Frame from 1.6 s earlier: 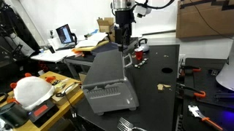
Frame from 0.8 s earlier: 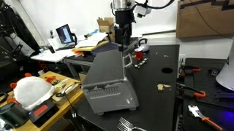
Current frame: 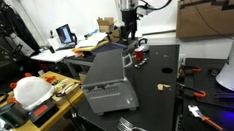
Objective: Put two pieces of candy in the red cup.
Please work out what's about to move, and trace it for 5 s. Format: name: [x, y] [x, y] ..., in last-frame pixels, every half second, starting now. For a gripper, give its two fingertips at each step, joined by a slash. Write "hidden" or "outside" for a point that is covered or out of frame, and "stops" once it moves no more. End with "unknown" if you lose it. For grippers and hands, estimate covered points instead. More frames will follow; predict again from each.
gripper: [132, 40]/[126, 45] [139, 40]/[133, 46] [147, 43]/[141, 48] [150, 48]/[144, 53] [150, 52]/[144, 58] [148, 55]/[144, 62] [145, 58]/[141, 64] stops

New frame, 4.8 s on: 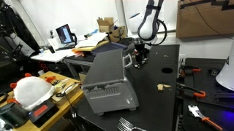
gripper: [145, 58]/[141, 64] [145, 60]/[141, 66] [142, 60]/[139, 66] [141, 62]/[138, 68] [139, 62]/[136, 67] [138, 62]/[136, 67] [138, 62]/[136, 68] [139, 62]/[137, 68] [139, 62]/[137, 68] [138, 63]/[136, 68] [137, 64]/[135, 69]

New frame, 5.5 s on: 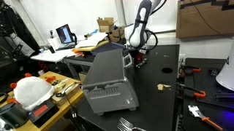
green and white wrapped candy: [137, 66] [137, 66] [137, 66] [136, 61] [134, 54] [135, 49] [137, 48] [137, 49] [137, 50] hidden hidden
gripper: [136, 65]/[135, 68] [135, 66]/[135, 67] [135, 66]/[135, 67] [135, 62]/[134, 63] [133, 55]/[133, 56] [135, 48]/[134, 50] [136, 46]/[136, 48] [137, 45]/[135, 49] [137, 43]/[135, 50] [134, 43]/[131, 49] [132, 43]/[128, 48]

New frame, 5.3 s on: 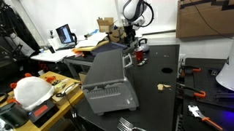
gripper: [133, 42]/[129, 47] [139, 44]/[135, 49] [145, 51]/[142, 56] [145, 57]/[145, 63] [144, 61]/[144, 66] [141, 59]/[142, 65] [140, 61]/[141, 66] [138, 62]/[138, 67] [137, 64]/[137, 66] [138, 64]/[138, 64] [139, 63]/[139, 63]

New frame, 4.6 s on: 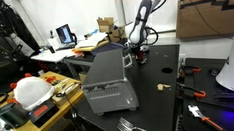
green and white wrapped candy: [141, 63] [139, 60] [137, 57] [136, 54] [137, 51] [137, 49] [137, 49] [137, 49] [138, 50] hidden hidden
gripper: [139, 64]/[139, 64] [138, 62]/[138, 63] [136, 59]/[136, 59] [134, 55]/[134, 55] [134, 52]/[134, 52] [134, 50]/[134, 50] [134, 49]/[134, 49] [134, 49]/[134, 49] [134, 49]/[134, 49] [134, 47]/[135, 48] [133, 44]/[135, 49]

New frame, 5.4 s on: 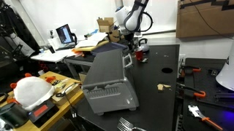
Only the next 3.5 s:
gripper: [133, 46]/[133, 52] [134, 47]/[131, 53] [134, 49]/[129, 54] [134, 49]/[129, 54] [131, 46]/[125, 51] [129, 35]/[122, 40] [131, 28]/[124, 33] [132, 22]/[125, 26]

